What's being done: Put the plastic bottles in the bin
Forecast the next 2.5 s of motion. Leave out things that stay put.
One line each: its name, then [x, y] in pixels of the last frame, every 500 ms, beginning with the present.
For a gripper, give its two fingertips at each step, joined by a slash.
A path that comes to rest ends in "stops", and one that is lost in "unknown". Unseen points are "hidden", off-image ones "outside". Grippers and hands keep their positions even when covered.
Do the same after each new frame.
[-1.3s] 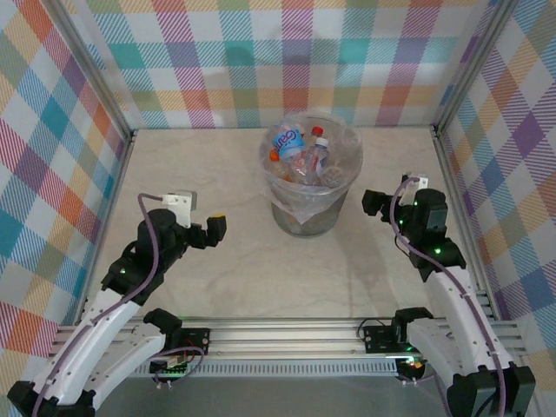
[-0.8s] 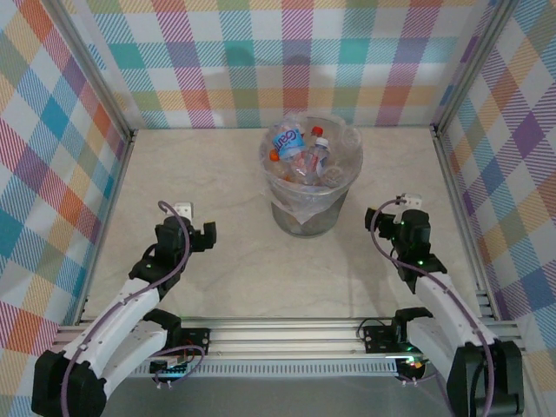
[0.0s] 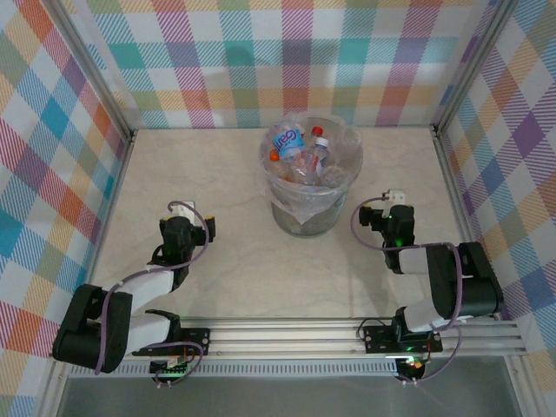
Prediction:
robot's left gripper: [175, 218]/[206, 218] [172, 213]/[203, 212] [181, 211]/[210, 212] [178, 205]/[207, 204] stops

